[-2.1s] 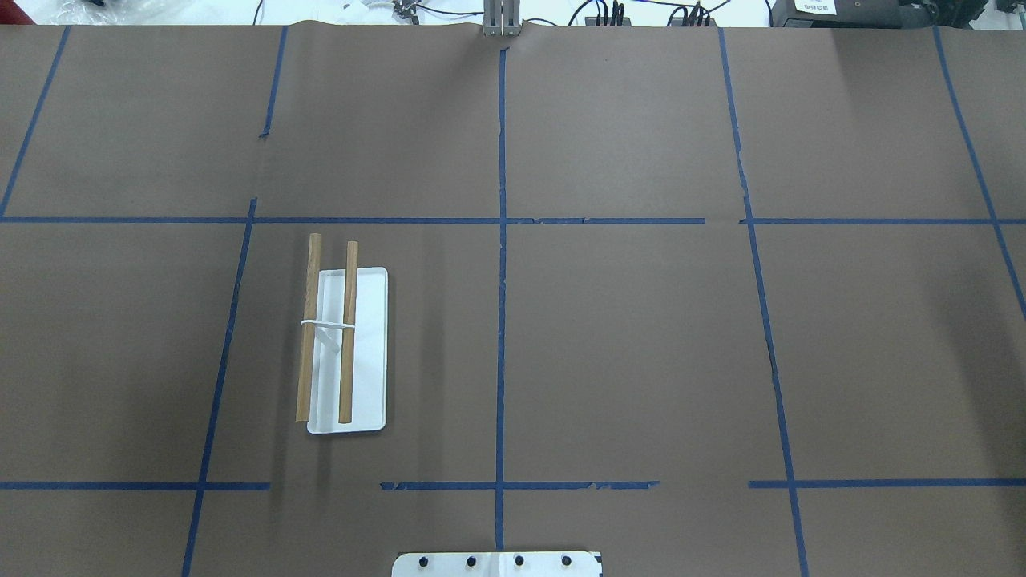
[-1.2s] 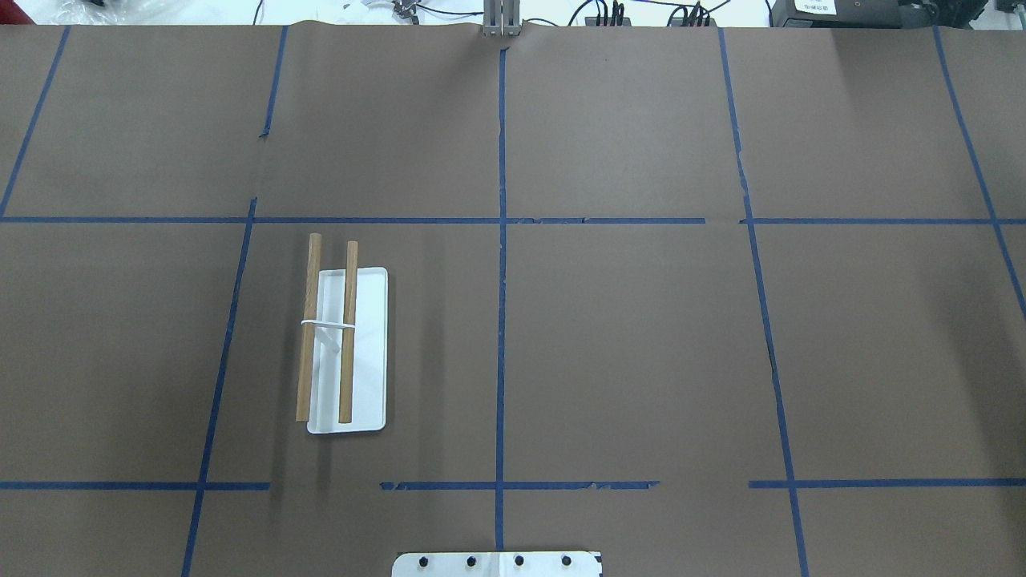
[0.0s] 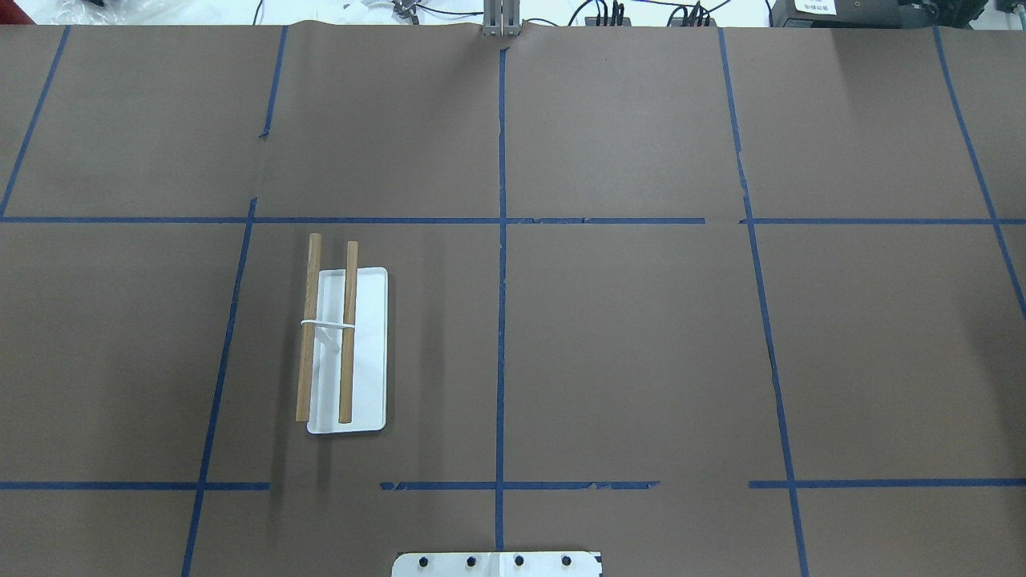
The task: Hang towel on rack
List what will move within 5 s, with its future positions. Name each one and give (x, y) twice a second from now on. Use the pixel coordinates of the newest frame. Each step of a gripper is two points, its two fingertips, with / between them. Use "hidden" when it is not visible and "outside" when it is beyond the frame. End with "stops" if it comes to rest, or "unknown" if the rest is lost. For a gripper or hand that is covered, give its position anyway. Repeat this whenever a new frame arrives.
purple towel: hidden hidden hidden hidden hidden hidden hidden (945, 240) (794, 179) (623, 222) (539, 242)
robot's left gripper: outside outside outside outside outside outside outside outside (10, 104)/(69, 83) (208, 143)/(268, 96) (335, 189)/(387, 126)
robot's right gripper: outside outside outside outside outside outside outside outside (839, 156)/(840, 156) (653, 194)/(654, 194) (556, 215)/(557, 215)

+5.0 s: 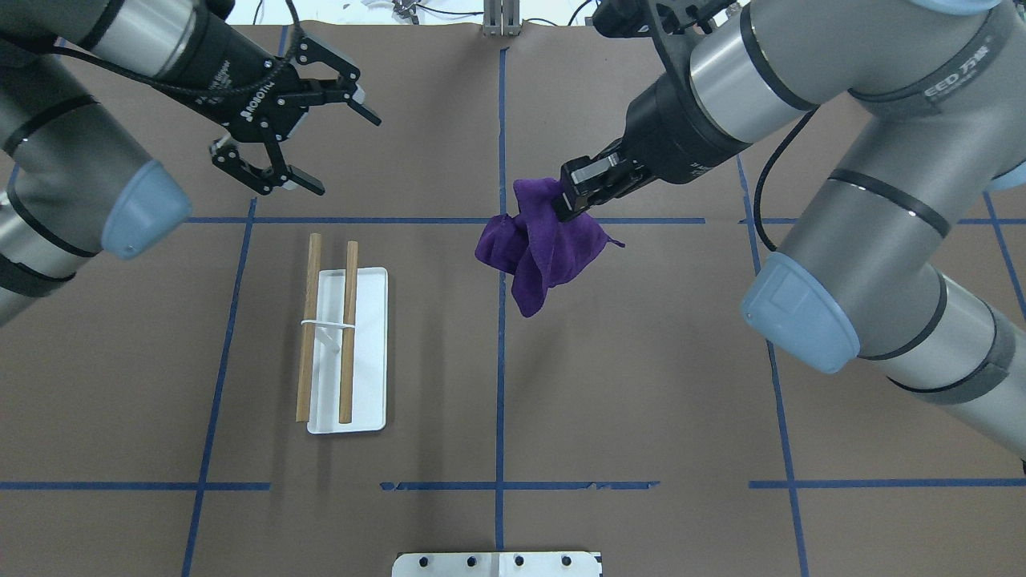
purple towel: (542, 242) (513, 240) (503, 240) (502, 242) (498, 242) (495, 242) (474, 243) (418, 285) (369, 301) (322, 312) (336, 318)
robot's left gripper: (324, 187)/(377, 125) (414, 200)/(464, 133) (441, 210)/(486, 147) (465, 205)/(501, 154) (490, 180)/(491, 179) (490, 180)/(490, 179) (477, 187)/(478, 186) (402, 233)/(402, 232) (267, 296)/(268, 295) (199, 309)/(199, 308) (195, 311)/(202, 302)
robot's right gripper: (561, 215)/(562, 214) (521, 210)/(523, 210) (512, 211)/(513, 210) (505, 212)/(506, 212) (501, 216)/(503, 215) (498, 216)/(510, 213) (521, 215)/(580, 196) (627, 203)/(685, 190) (659, 202)/(716, 191) (688, 197)/(744, 188) (705, 192)/(762, 185)

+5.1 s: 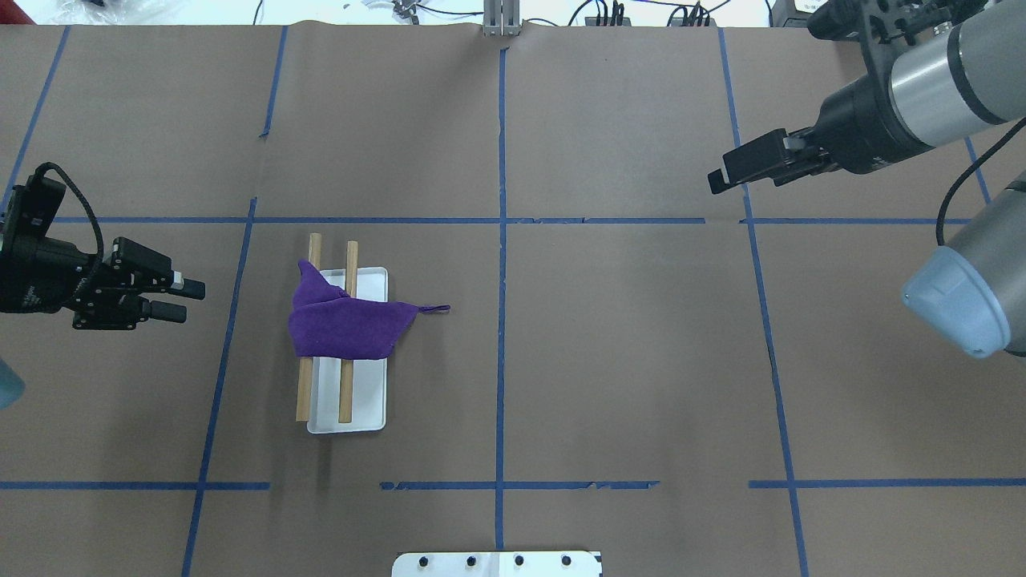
robot's left gripper: (189, 313)/(202, 297) (143, 293)/(172, 257) (49, 243)/(83, 232) outside outside outside outside outside outside outside outside
robot's right gripper: (712, 189)/(768, 183) (783, 167)/(841, 168) (919, 169)/(978, 168) outside outside outside outside outside outside outside outside

